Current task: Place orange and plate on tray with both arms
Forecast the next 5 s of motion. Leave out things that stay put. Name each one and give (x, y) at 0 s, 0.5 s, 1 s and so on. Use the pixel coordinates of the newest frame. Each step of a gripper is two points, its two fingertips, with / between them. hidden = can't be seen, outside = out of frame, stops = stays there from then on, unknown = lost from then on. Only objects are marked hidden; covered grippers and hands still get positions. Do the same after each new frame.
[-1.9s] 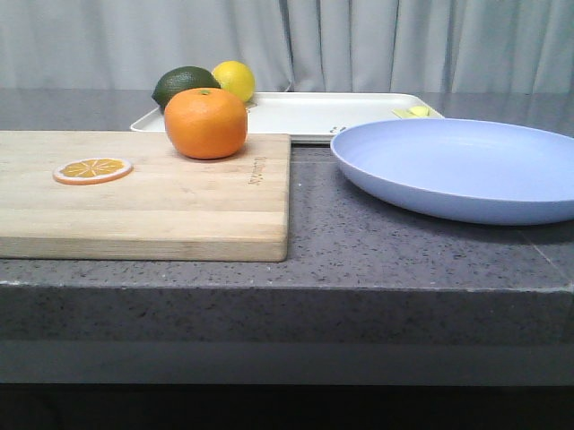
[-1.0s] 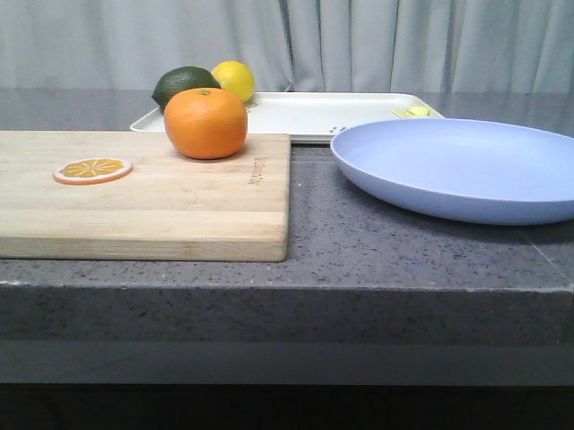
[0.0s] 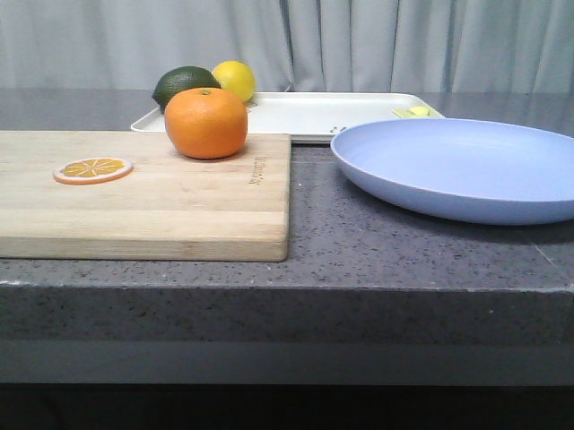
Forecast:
whole orange: (205, 123) (205, 123) (205, 123) (205, 123) (205, 123) (205, 123) (204, 123) (210, 121) (312, 96) (400, 86) (445, 129)
left gripper: outside outside outside outside outside (128, 42)/(225, 57) (169, 108)/(252, 127) (175, 129)/(256, 149) (276, 105)/(359, 124) (363, 94)/(450, 114) (405, 130)/(495, 155)

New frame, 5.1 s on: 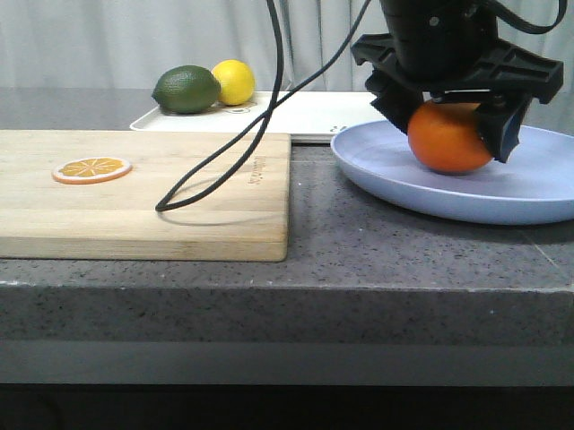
light blue plate: (476, 170) (476, 170) (476, 170) (476, 170) (476, 170) (476, 170) (476, 170) (476, 170) (474, 170) (463, 168) (461, 168)
left gripper: (413, 136)/(503, 162) (419, 123)/(519, 145) outside outside outside outside outside outside outside outside outside
right gripper: outside outside outside outside outside outside outside outside (550, 141)/(572, 173) (568, 161)/(572, 188) (572, 168)/(572, 190)

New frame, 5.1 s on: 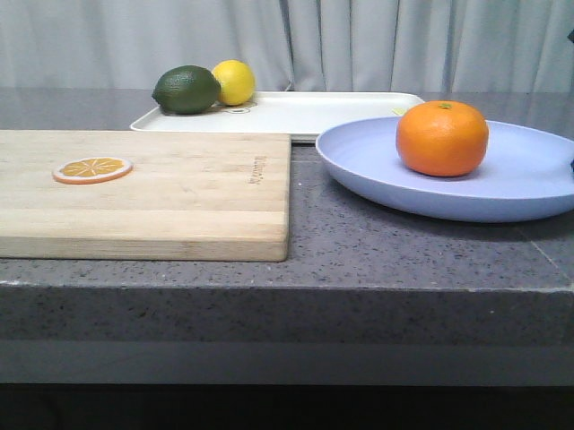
whole orange: (442, 139) (447, 131) (412, 71) (378, 31) (348, 56) (319, 82) (319, 87) (319, 91) stops
light blue plate: (460, 168) (466, 161) (427, 99) (389, 57) (355, 78) (322, 99) (322, 103) stops
right gripper: (572, 170)/(572, 190) (572, 164)/(572, 184) (534, 104)/(542, 119) (492, 61)/(506, 73) (445, 79)/(455, 92) (398, 98)/(405, 110) (392, 101)/(408, 114) (386, 102)/(411, 116) outside outside outside

